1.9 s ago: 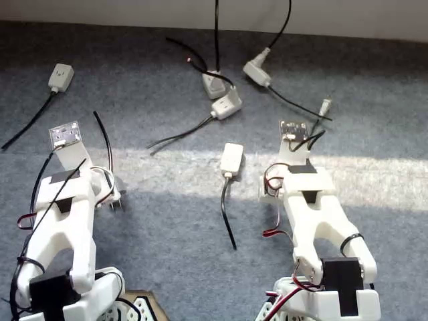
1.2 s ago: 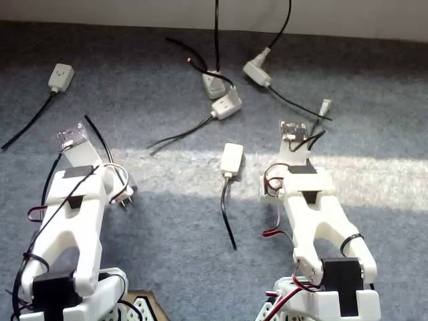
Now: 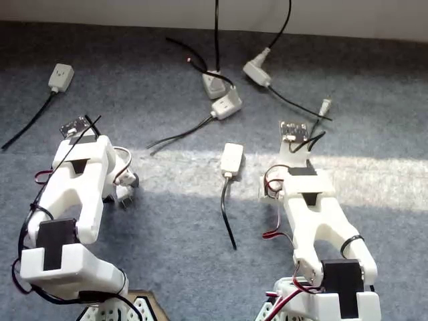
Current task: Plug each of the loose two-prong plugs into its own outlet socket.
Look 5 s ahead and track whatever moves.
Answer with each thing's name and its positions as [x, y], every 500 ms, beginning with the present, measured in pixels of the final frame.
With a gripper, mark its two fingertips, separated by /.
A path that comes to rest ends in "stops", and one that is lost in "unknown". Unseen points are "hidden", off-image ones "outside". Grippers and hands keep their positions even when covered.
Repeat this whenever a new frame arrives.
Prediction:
white two-prong plug with black cord: [123, 191] [126, 189] [140, 160] [196, 126] hidden [223, 133] hidden hidden hidden hidden hidden
left gripper: [108, 199]/[135, 183] [116, 194]/[135, 183] [133, 164]/[148, 156] [188, 125]/[204, 122] [211, 110]/[228, 107] [214, 124]/[230, 118] [219, 137]/[235, 129] [223, 141]/[238, 134] [224, 144]/[239, 137] [225, 146]/[240, 140] [228, 148]/[244, 142]
right gripper: [271, 182]/[298, 183] [271, 182]/[298, 183] [271, 182]/[298, 183] [271, 182]/[298, 184] [273, 181]/[301, 183] [263, 173]/[295, 172] [249, 169]/[282, 164] [241, 168]/[272, 160] [237, 167]/[267, 158] [237, 167]/[264, 157] [242, 169]/[266, 160]

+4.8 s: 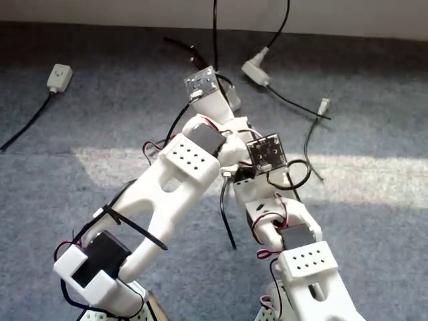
left gripper: [225, 147]/[241, 141] [233, 149]/[248, 143] [226, 149]/[241, 143] [220, 148]/[235, 141] [224, 151]/[239, 145] [238, 148]/[254, 143] [249, 144]/[265, 140] [247, 144]/[264, 141] [243, 146]/[259, 144] [238, 145]/[254, 142] [233, 142]/[249, 140]
right gripper: [241, 169]/[264, 159] [243, 169]/[268, 161] [241, 167]/[264, 160] [237, 164]/[259, 156] [245, 168]/[263, 161] [256, 177]/[271, 173] [261, 175]/[276, 172] [253, 179]/[272, 174] [249, 173]/[269, 168] stops

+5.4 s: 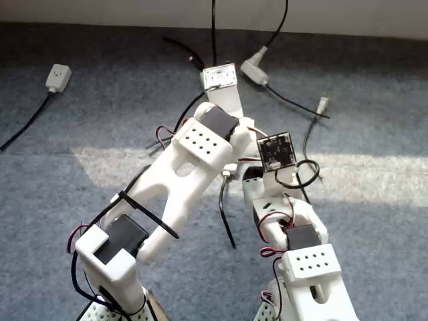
left gripper: [229, 140]/[245, 138] [231, 138]/[247, 135] [232, 136]/[248, 133] [228, 134]/[244, 131] [223, 134]/[239, 130] [218, 133]/[234, 129] [222, 135]/[238, 132] [216, 131]/[232, 127] [219, 129]/[235, 126] [223, 138]/[239, 138] [221, 136]/[237, 136]
right gripper: [250, 170]/[271, 165] [254, 166]/[274, 162] [258, 162]/[276, 158] [249, 163]/[270, 158] [239, 164]/[262, 157] [229, 163]/[254, 155] [250, 154]/[279, 150] [286, 156]/[319, 156] [277, 199]/[306, 200] [276, 203]/[306, 205] [276, 203]/[306, 205]

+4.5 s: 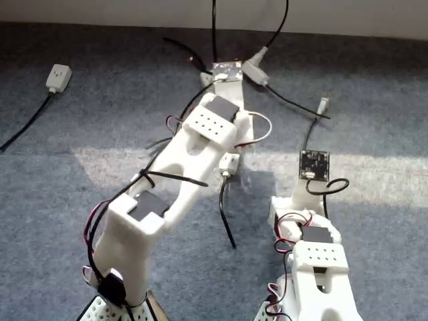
white two-prong plug with black cord: hidden [229, 139] [231, 142] [231, 143] [231, 141] [229, 141] [229, 142] [227, 147] [224, 154] [222, 158] [218, 167]
white outlet socket with black cord: [230, 160] [230, 160] [230, 160] [230, 160] [230, 160] [230, 160] [230, 160] [226, 165] [220, 173] [218, 178] [213, 186]
left gripper: [223, 138]/[239, 138] [221, 136]/[237, 136] [223, 138]/[239, 138] [224, 140]/[240, 140] [223, 138]/[239, 138] [222, 138]/[238, 138] [222, 139]/[238, 139] [220, 145]/[236, 145] [216, 152]/[232, 154] [214, 156]/[230, 158] [210, 164]/[226, 167]

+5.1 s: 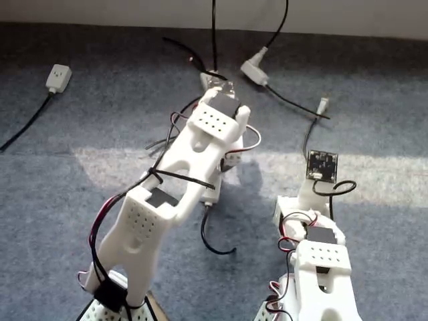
white two-prong plug with black cord: [217, 169] [215, 175] hidden hidden hidden hidden hidden hidden hidden hidden [177, 87]
white outlet socket with black cord: [212, 188] [209, 195] [210, 187] [211, 180] [211, 175] hidden hidden hidden hidden hidden [171, 102]
left gripper: [209, 166]/[225, 169] [207, 172]/[223, 175] [208, 175]/[224, 179] [208, 178]/[224, 183] [208, 174]/[224, 179] [211, 129]/[227, 131] [192, 90]/[209, 90] [165, 87]/[181, 86] [137, 98]/[153, 97] [84, 91]/[105, 85] [48, 86]/[73, 81]

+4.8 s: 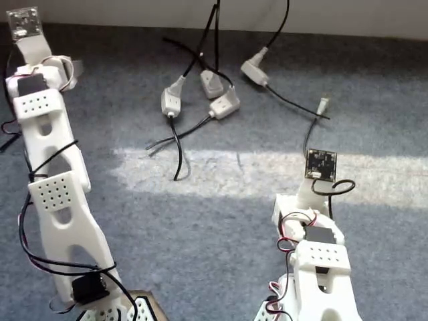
white outlet socket with black cord: hidden [58, 79] hidden hidden hidden [31, 81] [25, 82] hidden hidden hidden hidden
left gripper: [52, 86]/[76, 78] [43, 86]/[68, 85] [42, 78]/[69, 82] [38, 92]/[58, 92] [33, 100]/[51, 96] [28, 102]/[46, 95] [23, 101]/[39, 94] [23, 103]/[39, 95] [27, 107]/[43, 99] [57, 99]/[73, 92] [105, 82]/[121, 78]

